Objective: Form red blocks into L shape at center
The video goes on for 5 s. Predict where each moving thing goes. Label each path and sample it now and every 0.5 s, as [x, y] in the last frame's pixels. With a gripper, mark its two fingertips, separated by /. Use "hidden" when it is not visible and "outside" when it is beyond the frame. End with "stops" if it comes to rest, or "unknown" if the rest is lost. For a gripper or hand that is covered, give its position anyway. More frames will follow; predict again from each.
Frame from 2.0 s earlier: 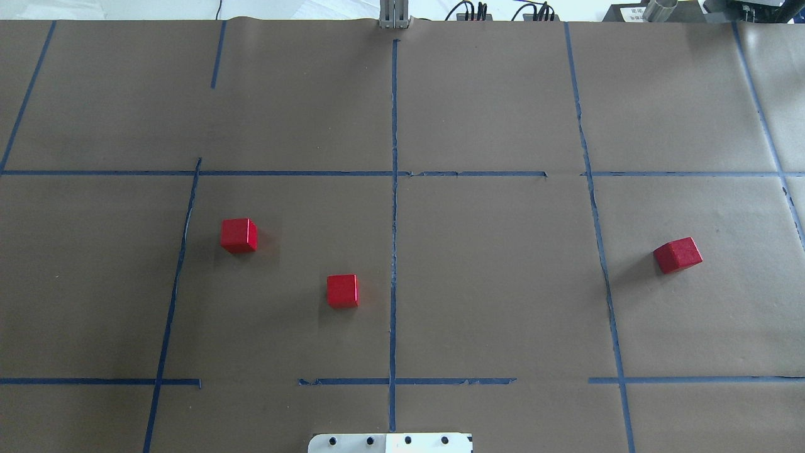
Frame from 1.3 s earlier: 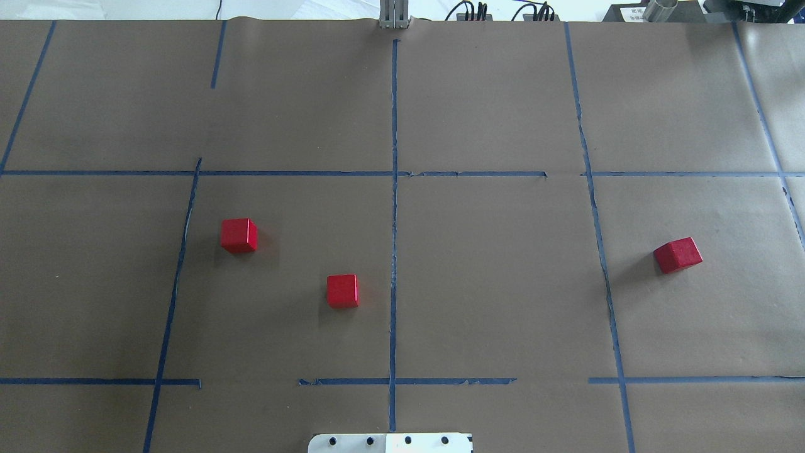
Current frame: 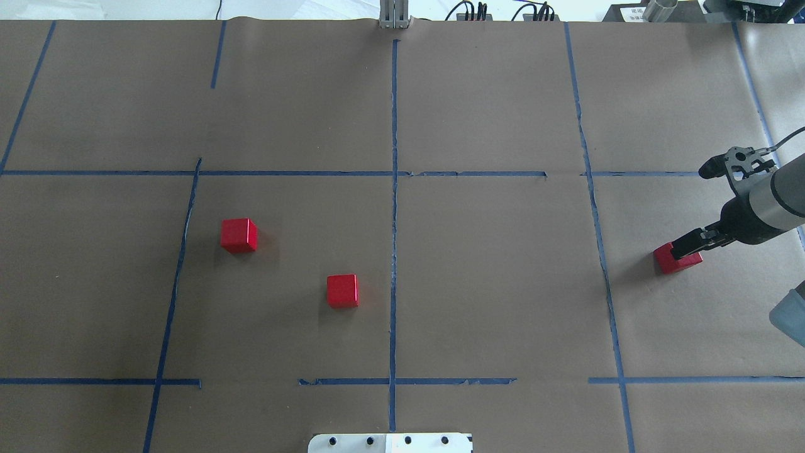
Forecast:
red cube: [677, 255] [677, 255] [674, 255] [633, 229] [526, 221] [440, 230] [415, 241] [397, 249] [396, 250] [393, 254] [390, 255]
robot's right gripper: [672, 255]/[714, 242] [662, 269]/[702, 256] [660, 269]/[686, 260] [618, 244]/[643, 238] [504, 227]/[532, 226] [412, 241]/[440, 241] [382, 259]/[410, 257] [384, 261]/[411, 259] [383, 262]/[410, 261] [379, 265]/[406, 264] [377, 265]/[404, 264]

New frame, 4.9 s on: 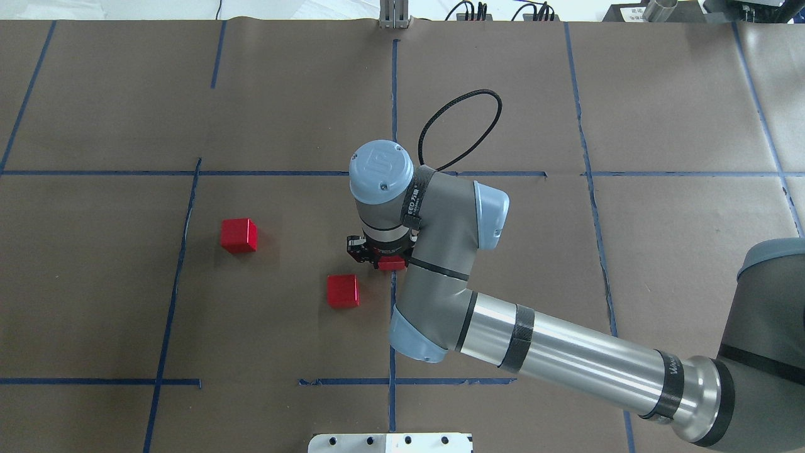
robot's left gripper: outside outside outside outside outside [5, 169]/[53, 180] [133, 219]/[184, 222] [229, 261]/[282, 257] [283, 278]/[334, 270] [311, 286]/[360, 278] [320, 292]/[368, 286]
robot's right gripper: [377, 265]/[404, 264] [371, 264]/[404, 263] [361, 243]/[410, 241] [419, 170]/[468, 168] [554, 113]/[600, 105] [714, 118]/[756, 101] outside outside stops

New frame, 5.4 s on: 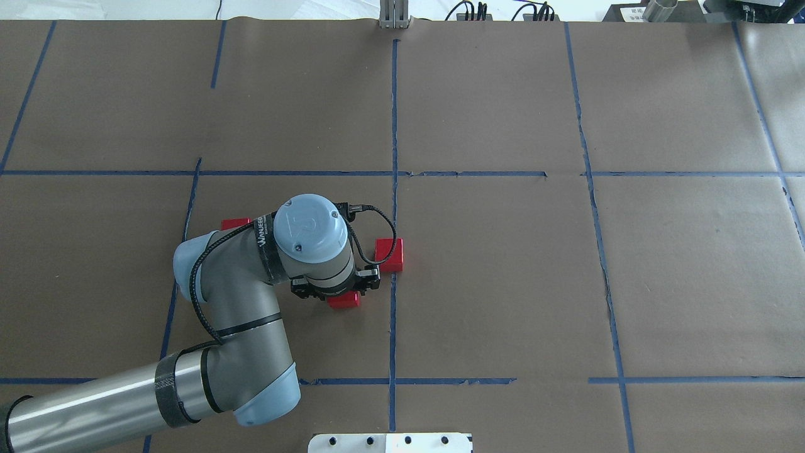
red cube: [343, 291] [341, 286] [328, 238] [361, 216] [386, 203] [393, 213] [394, 220] [393, 224] [392, 228] stops
robot's left gripper: [324, 297]/[363, 292] [329, 291]/[357, 288] [318, 244]/[347, 242] [347, 213]/[376, 211] [374, 207]/[402, 205] [380, 220]/[407, 219] [379, 224]/[406, 223] [379, 229]/[406, 228] [379, 232]/[405, 232] [376, 233]/[403, 233] [377, 239]/[404, 239]

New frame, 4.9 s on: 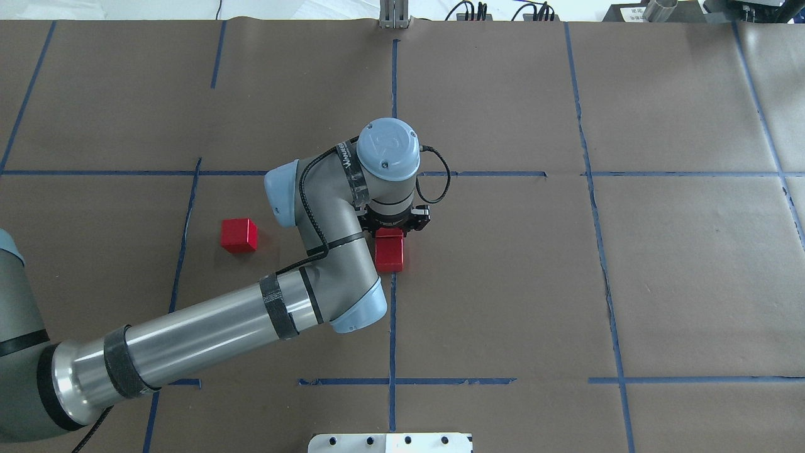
red cube: [239, 235] [239, 235] [239, 235] [239, 235] [239, 235] [239, 235] [239, 235] [239, 235] [239, 236] [246, 233] [271, 221]
robot's left gripper: [376, 236]/[403, 236] [380, 243]/[406, 243] [378, 244]/[405, 243] [367, 239]/[412, 238] [336, 213]/[385, 210] [227, 216]/[278, 214] [198, 229]/[248, 230] [210, 237]/[257, 238] [215, 240]/[261, 241] [226, 241]/[257, 241] [249, 222]/[276, 215]

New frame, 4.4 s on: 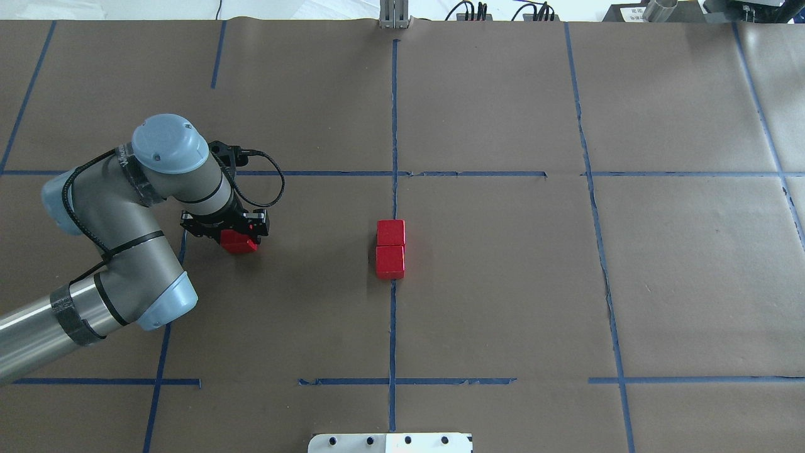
red cube: [239, 237] [264, 224] [289, 212] [315, 213] [341, 222] [356, 230] [360, 233] stops
robot's left gripper: [222, 242]/[259, 241] [240, 228]/[267, 224] [275, 216]/[296, 197] [319, 236]/[325, 210] [346, 241]/[347, 215] [357, 248]/[358, 222] [363, 252]/[364, 226] stops

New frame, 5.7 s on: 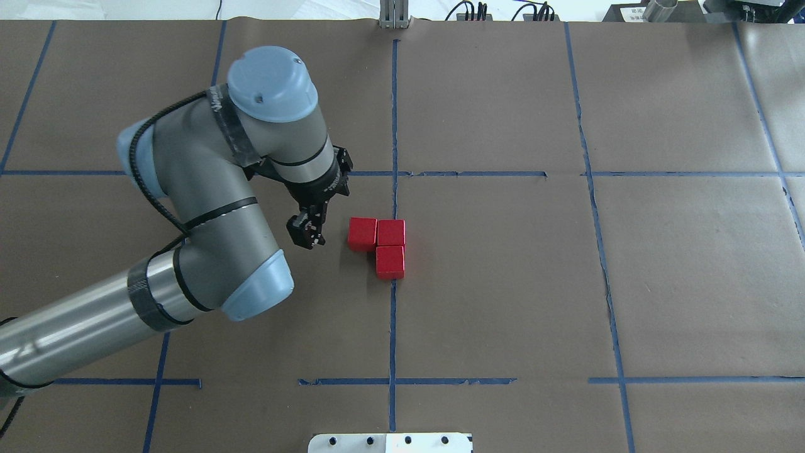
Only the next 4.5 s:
robot's left gripper: [320, 241]/[342, 197] [226, 207]/[269, 172] [93, 167]/[150, 155] outside/[6, 149] outside outside outside stops

